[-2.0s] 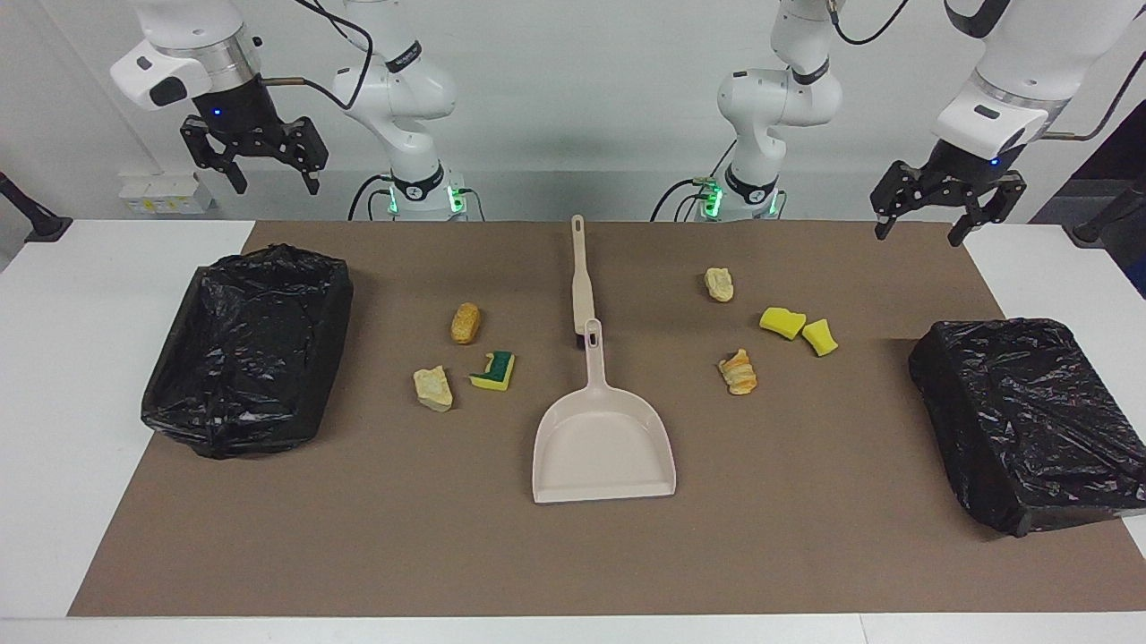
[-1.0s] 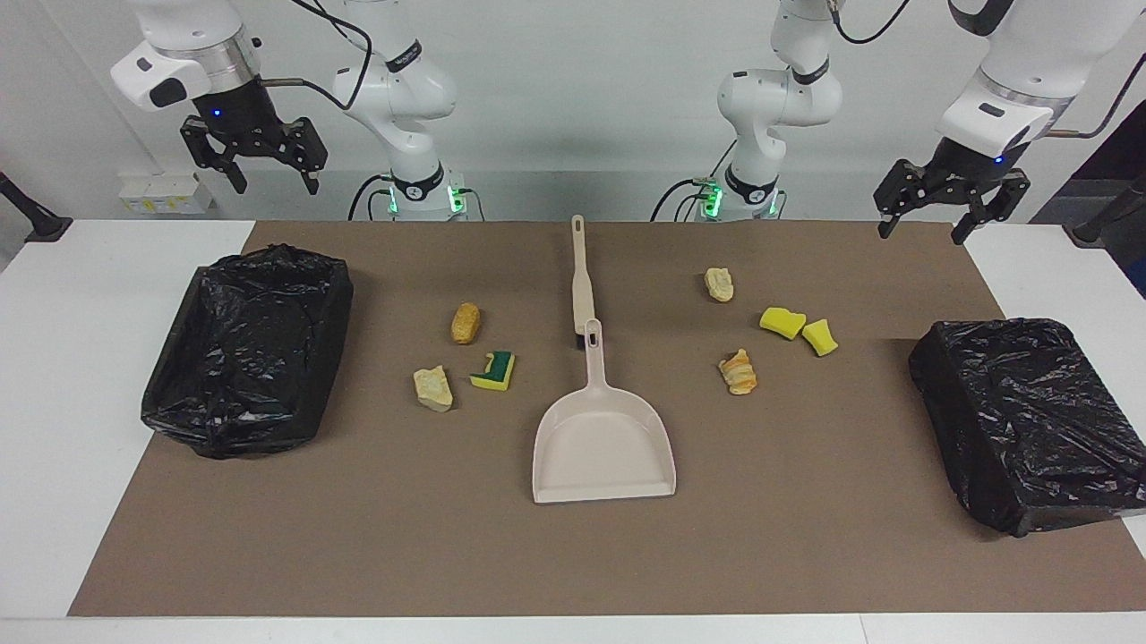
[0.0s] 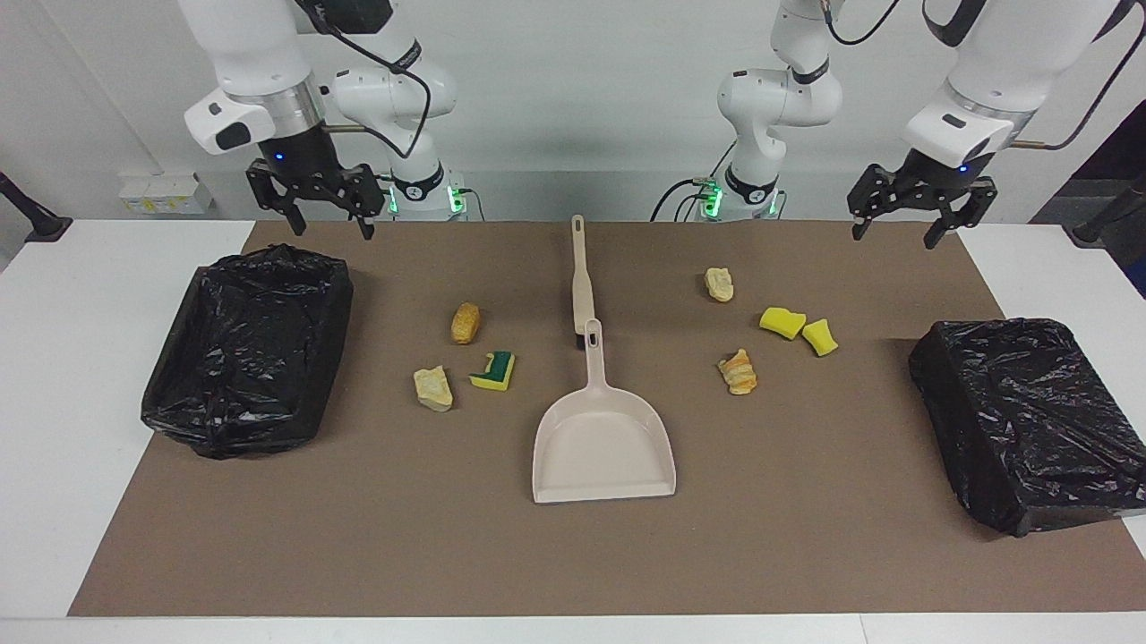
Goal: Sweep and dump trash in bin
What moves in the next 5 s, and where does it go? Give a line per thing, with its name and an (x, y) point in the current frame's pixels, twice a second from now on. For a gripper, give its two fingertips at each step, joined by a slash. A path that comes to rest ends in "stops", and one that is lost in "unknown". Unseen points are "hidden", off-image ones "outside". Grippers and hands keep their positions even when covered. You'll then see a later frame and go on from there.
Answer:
beige dustpan: (603, 438) (603, 438) (603, 438) (603, 438) (595, 437) (597, 439) (576, 427) (567, 392) (583, 363) (603, 352) (611, 351)
beige hand brush: (582, 283) (582, 283) hidden hidden hidden hidden (666, 295) (737, 332) (832, 398) (859, 431) (817, 408)
robot's left gripper: (836, 237)/(901, 245) (677, 234)/(732, 241) (580, 228)/(627, 234) (561, 244)/(604, 247) (567, 251)/(604, 253) (581, 255)/(592, 256) (637, 242)/(649, 243) (753, 282)/(767, 284) (857, 348)/(873, 354) (888, 394)/(903, 402) (843, 372)/(855, 380)
robot's right gripper: (335, 247)/(397, 252) (469, 304)/(526, 309) (543, 339)/(595, 344) (569, 354)/(618, 357) (575, 364)/(604, 365) (586, 365)/(603, 365) (532, 346)/(550, 343) (494, 348)/(506, 334) (500, 353)/(504, 337) (531, 345)/(533, 331) (540, 344)/(542, 330)

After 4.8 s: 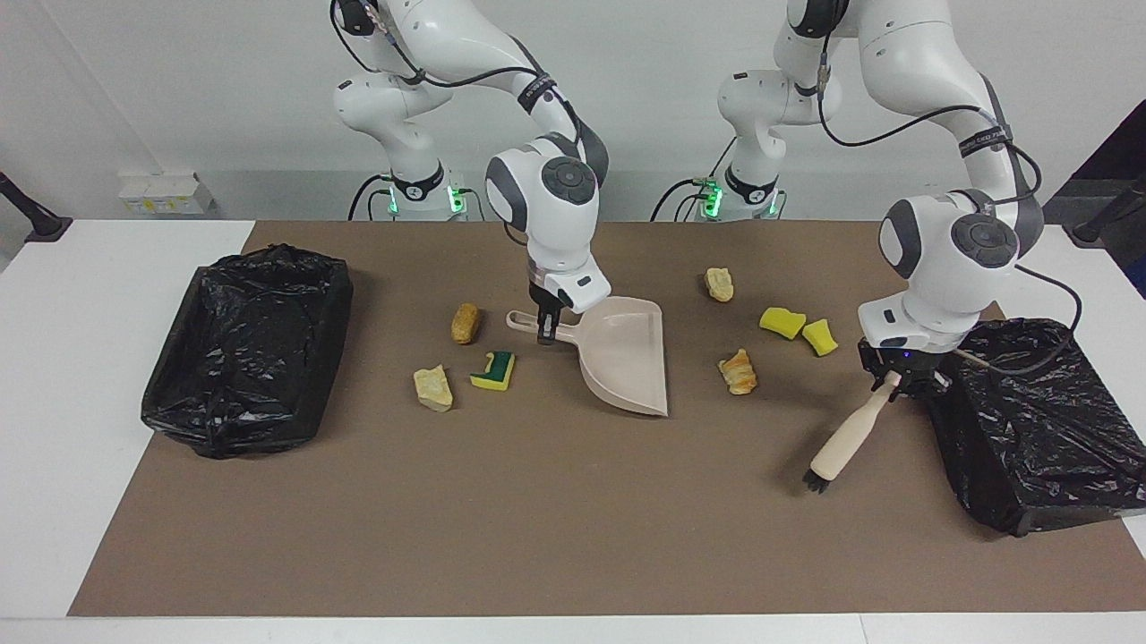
beige hand brush: (852, 433) (780, 381) (783, 353) (829, 316) (841, 290) (823, 289) (803, 291) (774, 288) (732, 254) (703, 257) (724, 298)
pale bread piece: (718, 283) (718, 283) (718, 283) (718, 283) (718, 283) (718, 283) (718, 283) (718, 283) (719, 283) (727, 293) (745, 336)
yellow sponge piece: (782, 322) (782, 322) (782, 322) (782, 322) (782, 322) (782, 322) (774, 328) (752, 342) (752, 342) (752, 343) (746, 361)
yellow sponge piece: (820, 336) (820, 336) (820, 336) (820, 336) (820, 336) (820, 336) (812, 349) (791, 379) stops
robot's left gripper: (878, 390)/(892, 398) (805, 339)/(816, 347) (799, 305)/(813, 310) (828, 262)/(842, 262) (809, 242)/(820, 237) (777, 255)/(787, 249) (740, 285)/(750, 278) (746, 248)/(756, 241) (680, 225)/(688, 216) (657, 243)/(663, 234) (683, 285)/(689, 276)

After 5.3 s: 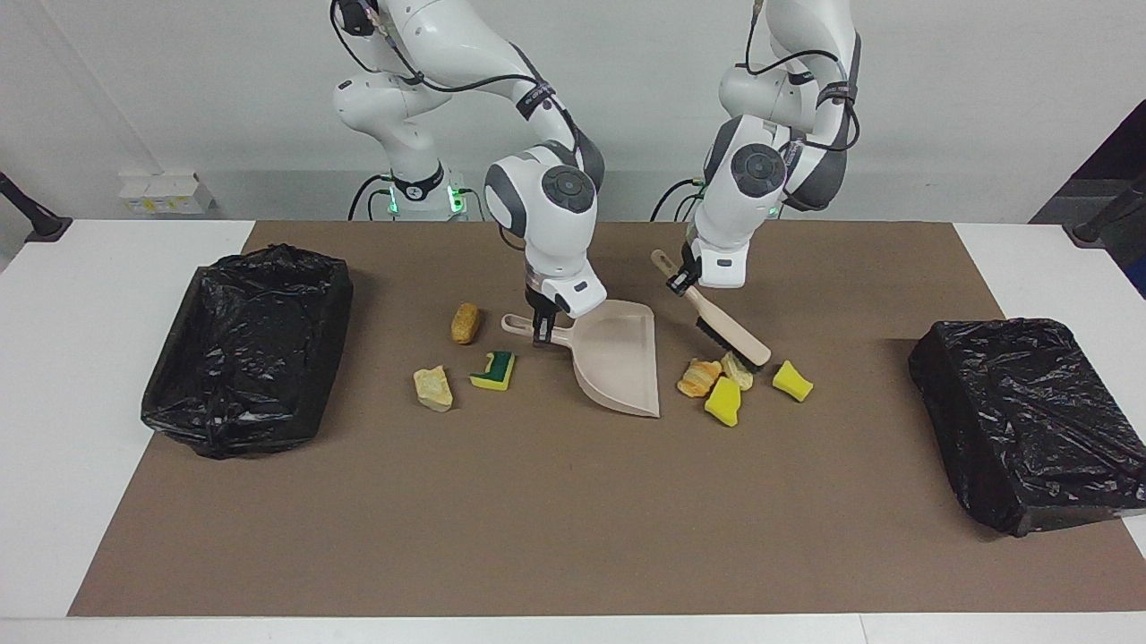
beige hand brush: (722, 322) (758, 331) (815, 345) (784, 356) (728, 361) (663, 343) (645, 326) (690, 318) (710, 315) (708, 321) (684, 329)
striped croissant: (698, 377) (693, 379) (693, 379) (689, 378) (666, 370) (616, 348) (591, 335) (595, 336) (595, 338) stops
pale bread piece: (736, 370) (734, 372) (734, 372) (726, 368) (698, 356) (645, 335) (612, 322) (616, 326) (617, 327) stops
yellow sponge piece: (723, 401) (720, 406) (720, 406) (717, 405) (694, 397) (634, 377) (607, 370) (628, 379) stops
yellow sponge piece: (791, 379) (791, 379) (791, 379) (770, 384) (717, 383) (653, 362) (634, 355) (675, 367) (681, 367) (676, 368) (664, 370)
robot's left gripper: (677, 293)/(686, 286) (719, 292)/(730, 287) (791, 304)/(803, 301) (778, 316)/(790, 315) (717, 321)/(730, 322) (630, 288)/(642, 290) (649, 284)/(662, 284) (677, 265)/(690, 265) (692, 270)/(706, 269) (701, 275)/(713, 274) (670, 292)/(683, 291)

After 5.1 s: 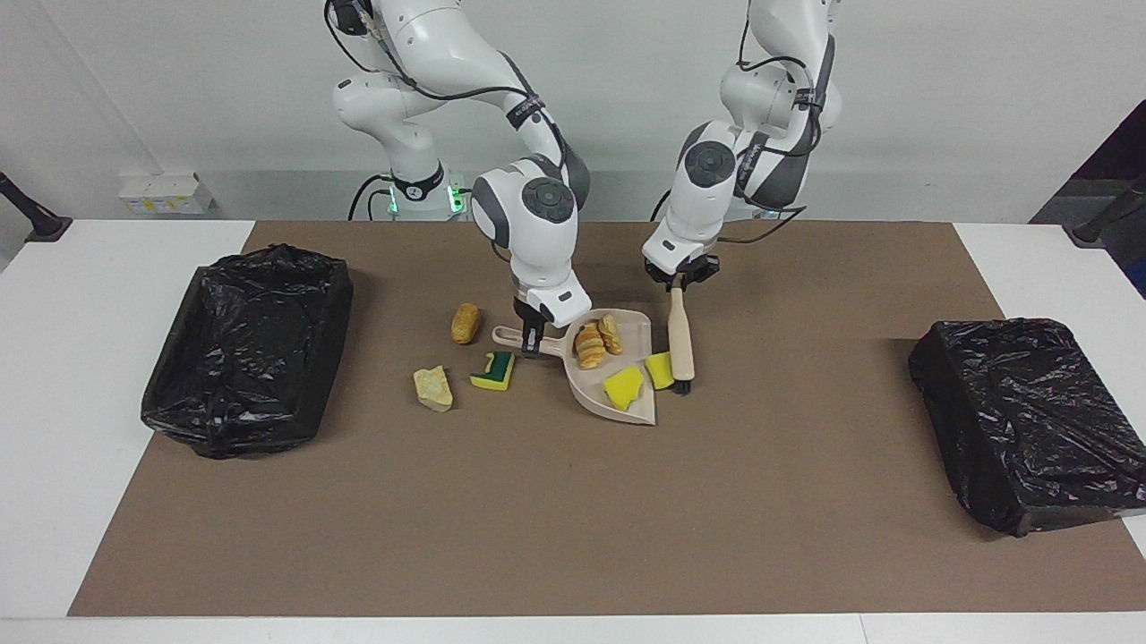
beige dustpan: (600, 361) (600, 361) (600, 363) (591, 364) (523, 350) (383, 322) (242, 308) (188, 311) (197, 313) (203, 297) (205, 249)
beige hand brush: (679, 331) (635, 306) (646, 297) (654, 289) (645, 269) (614, 245) stops
striped croissant: (589, 345) (586, 350) (585, 351) (577, 351) (509, 338) (370, 311) (235, 295) (182, 297) (218, 315) (276, 332) (299, 322)
pale bread piece: (611, 334) (607, 333) (609, 333) (603, 334) (537, 317) (401, 285) (270, 274) (221, 281) (254, 301) (297, 325) (280, 340)
yellow sponge piece: (623, 386) (602, 388) (602, 388) (591, 391) (517, 379) (367, 353) (228, 337) (181, 340) (223, 359) (276, 379) (272, 378)
yellow sponge piece: (661, 370) (615, 360) (626, 366) (618, 368) (550, 352) (408, 324) (273, 315) (223, 321) (255, 336) (302, 351) (303, 351)
robot's left gripper: (654, 285)/(666, 285) (622, 266)/(635, 266) (635, 255)/(648, 255) (646, 242)/(659, 242) (642, 229)/(654, 228) (599, 203)/(610, 203) (596, 211)/(606, 211) (590, 218)/(623, 216) (626, 236)/(673, 234) (742, 266)/(796, 267) (859, 267)/(923, 269)
robot's right gripper: (531, 357)/(533, 344) (531, 358)/(533, 344) (529, 358)/(532, 344) (515, 361)/(518, 347) (455, 344)/(459, 329) (298, 314)/(306, 297) (132, 288)/(144, 273) (78, 287)/(89, 272) (113, 292)/(123, 276) (100, 265)/(110, 250) (89, 204)/(101, 189)

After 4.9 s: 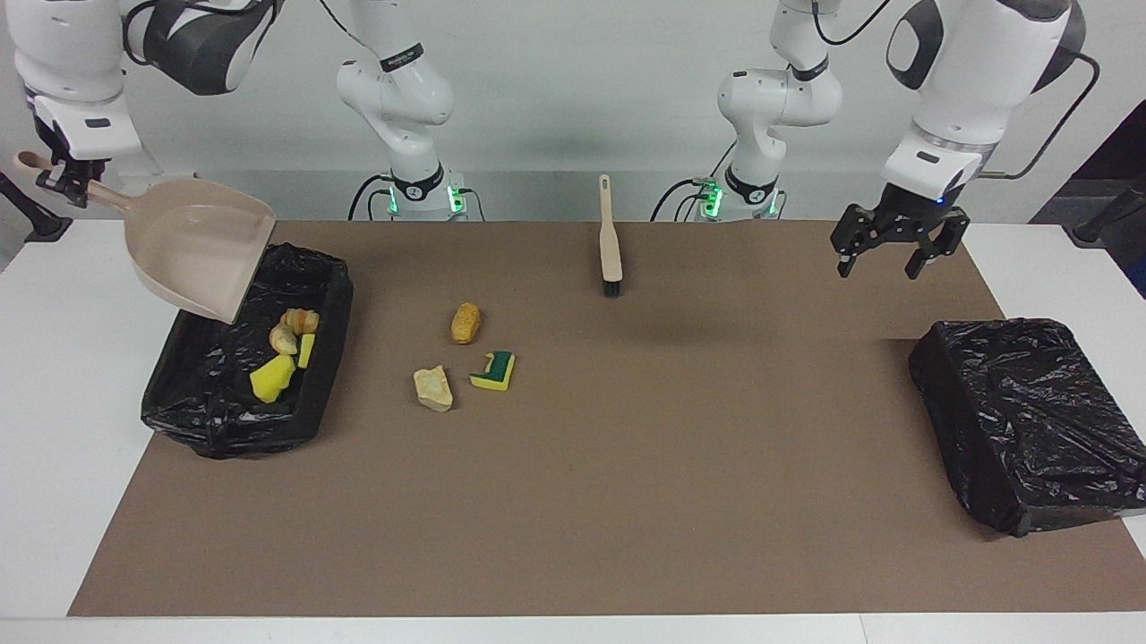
beige dustpan: (188, 243) (275, 272) (402, 335) (482, 373) (548, 383) (605, 392) (630, 394) (625, 406) stops
pale bread piece: (283, 338) (266, 350) stops
robot's left gripper: (843, 275)/(905, 276) (860, 253)/(926, 259) (867, 254)/(933, 259) (863, 253)/(928, 258) (863, 253)/(927, 258) (862, 253)/(927, 258) (862, 253)/(927, 258) (863, 253)/(928, 258) (868, 248)/(934, 253) (832, 247)/(896, 254) (716, 299)/(775, 306)
robot's right gripper: (76, 206)/(88, 191) (210, 226)/(227, 214) (353, 262)/(372, 254) (454, 296)/(473, 292) (525, 303)/(543, 301) (591, 319)/(608, 318) (613, 322)/(630, 321) (610, 335)/(627, 335) (605, 334)/(635, 333) (581, 292)/(633, 291) (587, 220)/(634, 217)

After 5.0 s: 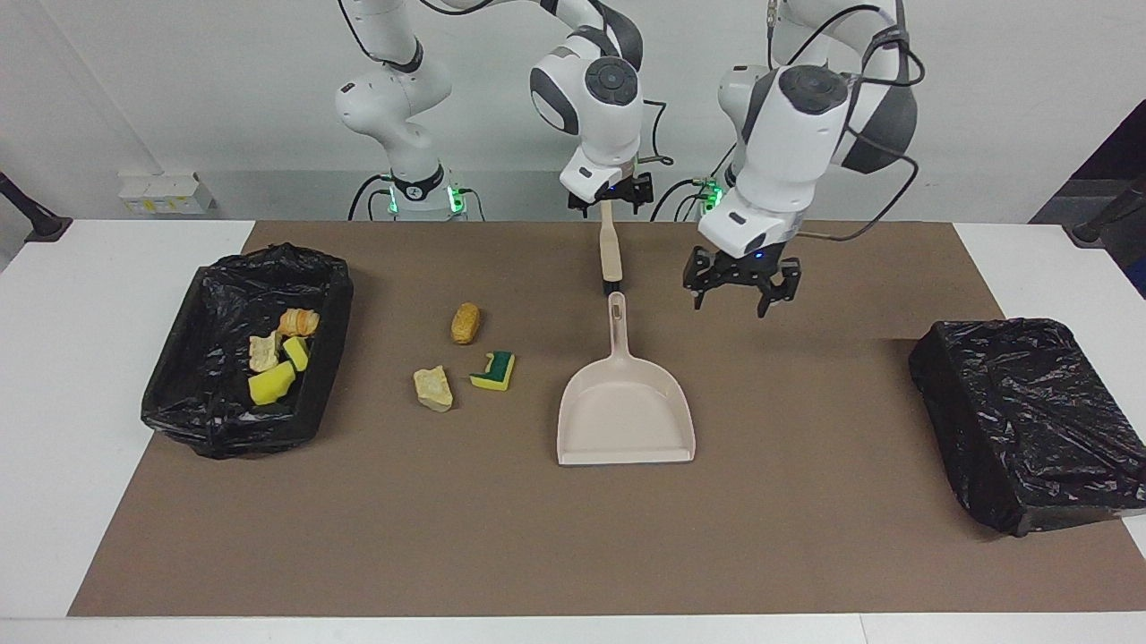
beige dustpan: (625, 406) (625, 406) (625, 406) (625, 406) (621, 406) (654, 413) (674, 411) (675, 398) (660, 387) (640, 375) (630, 368)
beige hand brush: (611, 241) (611, 241) (611, 241) (610, 241) (608, 241) (595, 236) (548, 249) (464, 293) (391, 340) (381, 358) (392, 365)
robot's left gripper: (704, 305)/(762, 312) (621, 346)/(671, 352) (601, 340)/(649, 346) (606, 339)/(631, 342) (632, 340)/(636, 341) (695, 353)/(699, 355) (733, 363)/(736, 366) (744, 365)/(747, 369) (734, 357)/(735, 361) (711, 351)/(712, 355) (700, 345)/(700, 348)
robot's right gripper: (587, 216)/(633, 212) (588, 197)/(629, 195) (585, 202)/(625, 201) (596, 205)/(615, 204) (601, 206)/(612, 205) (582, 187)/(594, 186) (539, 197)/(552, 197) (440, 242)/(453, 241) (360, 289)/(374, 287) (337, 311)/(351, 309) (381, 312)/(394, 309)

